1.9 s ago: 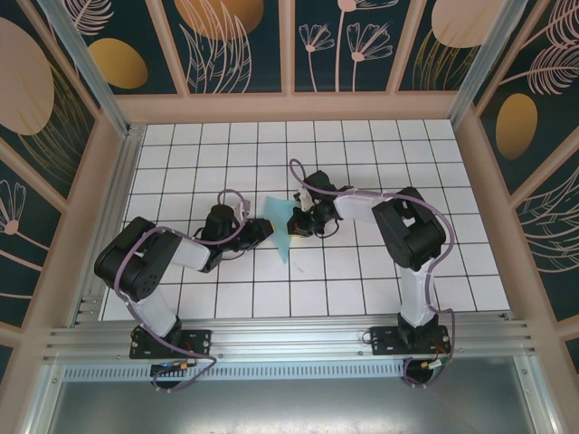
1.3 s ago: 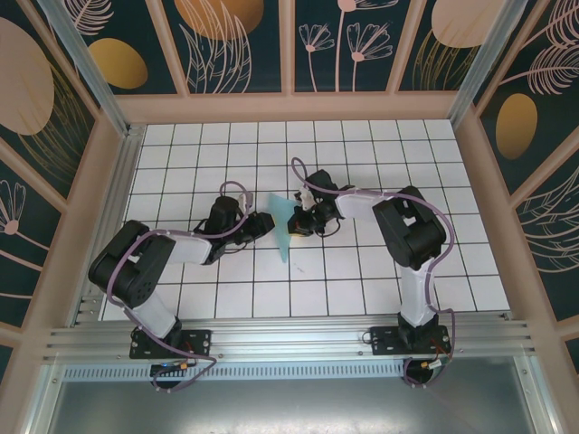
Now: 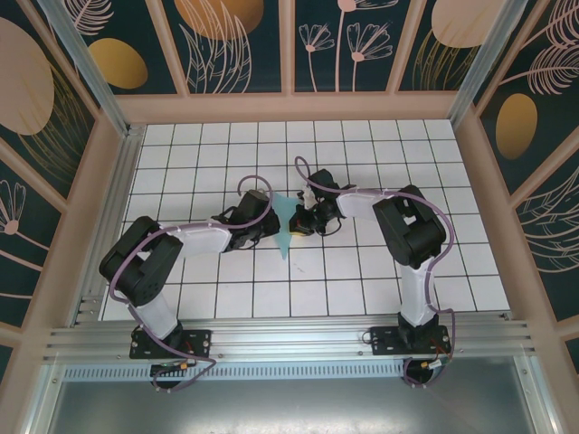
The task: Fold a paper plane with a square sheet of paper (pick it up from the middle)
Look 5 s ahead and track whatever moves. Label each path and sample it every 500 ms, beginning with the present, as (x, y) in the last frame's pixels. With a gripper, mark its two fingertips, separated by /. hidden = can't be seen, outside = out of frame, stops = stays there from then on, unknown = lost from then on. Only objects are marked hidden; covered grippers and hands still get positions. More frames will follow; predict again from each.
robot's left gripper: (273, 223)/(275, 222) (274, 221)/(281, 218) (262, 232)/(271, 228) (268, 234)/(270, 232) (270, 232)/(270, 232) (272, 225)/(272, 225) (266, 229)/(267, 228) (266, 229)/(267, 228) (270, 224)/(273, 222) (275, 221)/(275, 221) (270, 224)/(271, 224)

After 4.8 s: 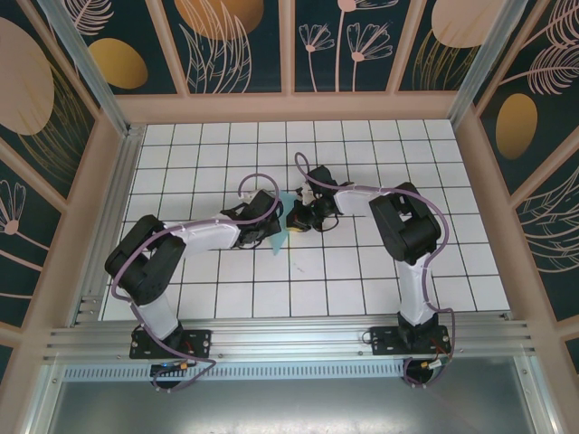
robot's left gripper: (268, 224)/(269, 224) (273, 224)/(277, 223) (278, 225)/(281, 224) (278, 228)/(282, 226) (280, 227)/(283, 224) (282, 227)/(282, 226) (282, 231)/(282, 231) (283, 229)/(283, 229) (283, 229)/(283, 229) (284, 229)/(284, 229) (280, 231)/(285, 228)
robot's right gripper: (287, 228)/(287, 228) (287, 228)/(287, 228) (287, 228)/(288, 228) (288, 228)/(288, 228) (289, 227)/(289, 228) (289, 227)/(290, 227) (290, 227)/(290, 227) (291, 218)/(296, 220) (287, 210)/(294, 212) stops

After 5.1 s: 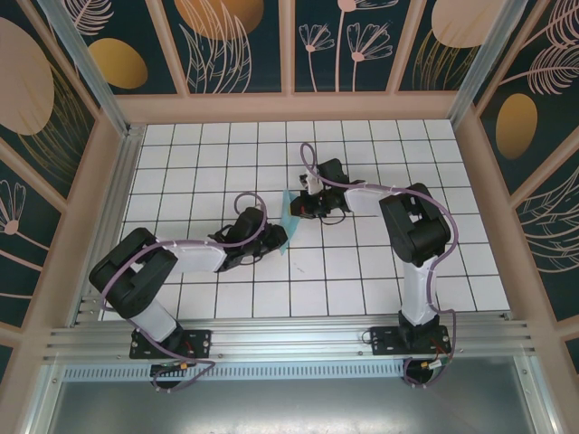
light blue folded paper: (289, 218) (290, 217) (293, 216) (295, 215) (297, 213) (298, 212) stops
robot's left gripper: (279, 238)/(284, 235) (278, 247)/(279, 247) (282, 250)/(283, 250) (282, 250)/(282, 250) (282, 250)/(283, 250) (283, 240)/(287, 239) (282, 226)/(288, 224) (289, 219)/(293, 218) (292, 220)/(297, 219) (293, 219)/(299, 217) (292, 215)/(299, 212)
robot's right gripper: (289, 213)/(290, 213) (290, 212)/(291, 212) (291, 212)/(291, 212) (296, 213)/(296, 213) (301, 216)/(301, 216) (303, 215)/(303, 215) (304, 212)/(305, 212) stops

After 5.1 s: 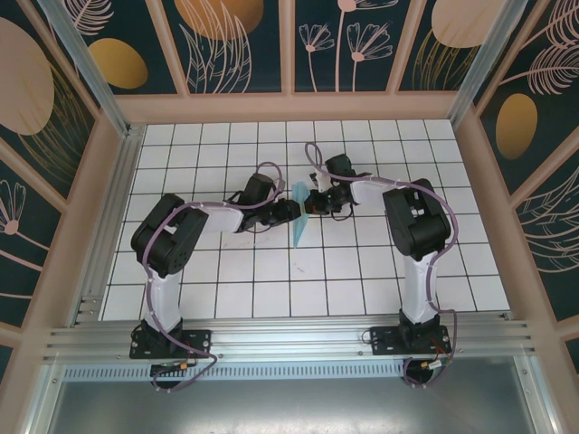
robot's left gripper: (293, 215)/(300, 213) (294, 217)/(298, 215) (293, 216)/(297, 215) (292, 215)/(296, 213) (292, 215)/(296, 213) (292, 215)/(296, 213) (287, 218)/(294, 215) (296, 224)/(299, 222) (301, 217)/(304, 215) (301, 224)/(304, 222) (303, 225)/(307, 222)

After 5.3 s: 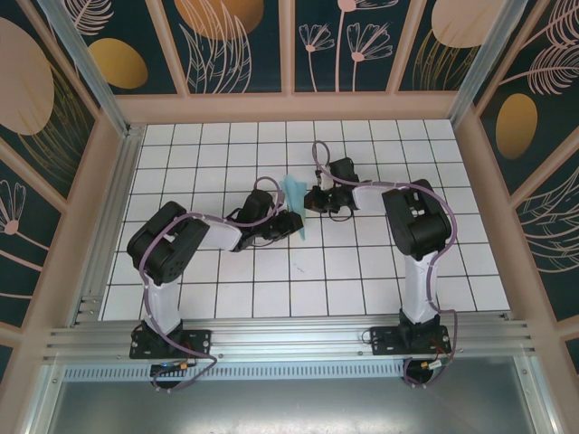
robot's left gripper: (299, 227)/(304, 224) (301, 220)/(305, 218) (303, 221)/(307, 219) (304, 226)/(308, 223) (307, 227)/(311, 224) (311, 228)/(316, 226) (319, 236)/(323, 234) (291, 217)/(295, 214) (286, 201)/(290, 198) (292, 204)/(296, 202) (294, 199)/(298, 197)

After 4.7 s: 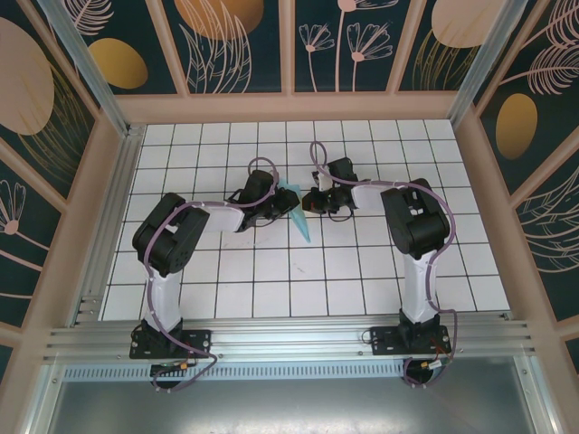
robot's left gripper: (294, 203)/(298, 201) (291, 201)/(294, 199) (289, 203)/(292, 201) (287, 206)/(290, 204) (287, 206)/(289, 204) (286, 206)/(290, 204) (290, 202)/(295, 198) (296, 212)/(298, 211) (293, 216)/(295, 214) (285, 207)/(288, 204) (277, 185)/(282, 183)
robot's right gripper: (302, 207)/(302, 207) (301, 207)/(302, 207) (300, 207)/(301, 207) (299, 206)/(303, 207) (300, 215)/(307, 217) (300, 224)/(301, 224) stops

